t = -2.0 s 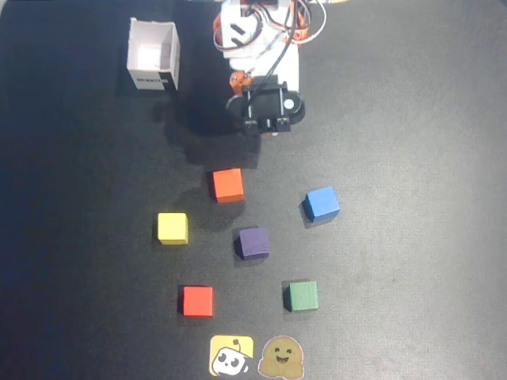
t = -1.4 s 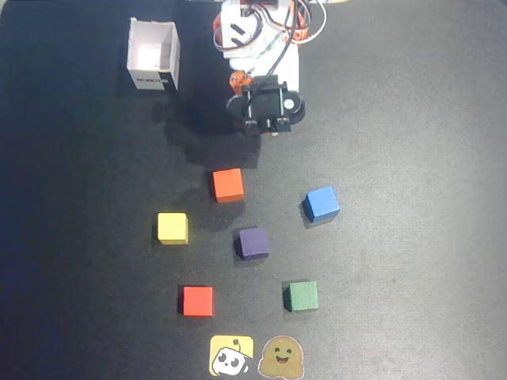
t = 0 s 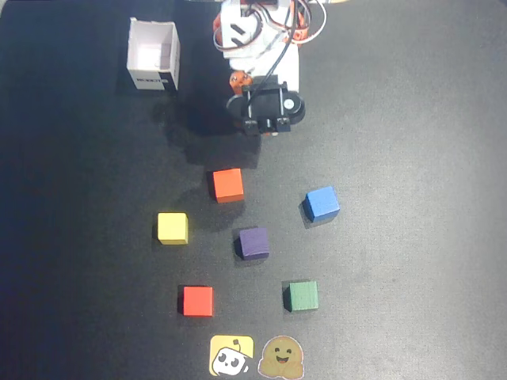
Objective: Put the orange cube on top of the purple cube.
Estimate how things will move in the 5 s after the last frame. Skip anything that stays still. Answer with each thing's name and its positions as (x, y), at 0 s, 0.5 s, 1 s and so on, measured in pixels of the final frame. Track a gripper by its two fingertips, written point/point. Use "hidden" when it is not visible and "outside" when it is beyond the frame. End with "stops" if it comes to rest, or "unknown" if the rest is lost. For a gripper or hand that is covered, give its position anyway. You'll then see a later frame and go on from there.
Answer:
gripper: (270, 131)/(269, 131) (270, 131)/(269, 131) (270, 131)/(269, 131) (270, 138)/(269, 138) (270, 146)/(270, 146) (244, 180)/(244, 180) (230, 190)/(222, 190) (247, 181)/(225, 178) (245, 185)/(219, 181) stops

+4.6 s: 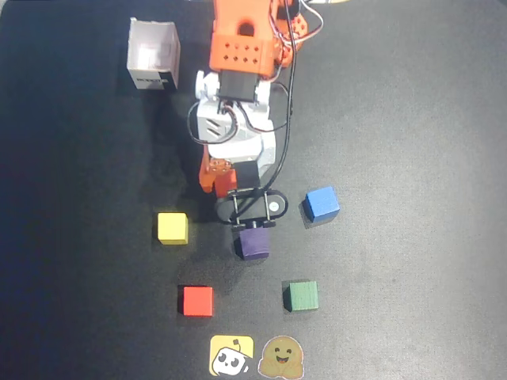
orange cube: (228, 185) (229, 185) (230, 185) (227, 185) (233, 197) (245, 219) (251, 230) (251, 236) (253, 238) stops
gripper: (246, 185)/(220, 187) (247, 184)/(222, 185) (244, 185)/(228, 186) (242, 186)/(226, 186) (249, 195)/(232, 193) (264, 214)/(247, 214) (265, 233)/(248, 234) (265, 234)/(248, 235) (268, 237)/(251, 238) stops

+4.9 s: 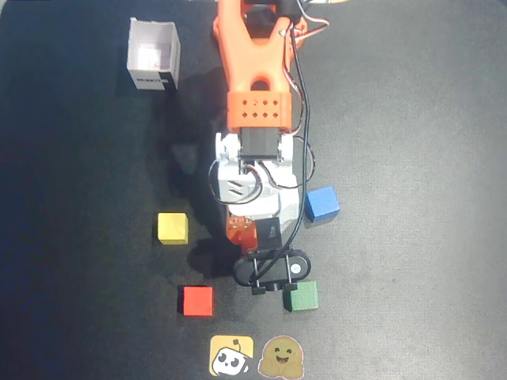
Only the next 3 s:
gripper: (269, 238)/(252, 239) (269, 238)/(243, 239) (269, 236)/(242, 236) (271, 210)/(250, 210) (270, 173)/(269, 173) (270, 146)/(269, 146) (270, 132)/(269, 132)

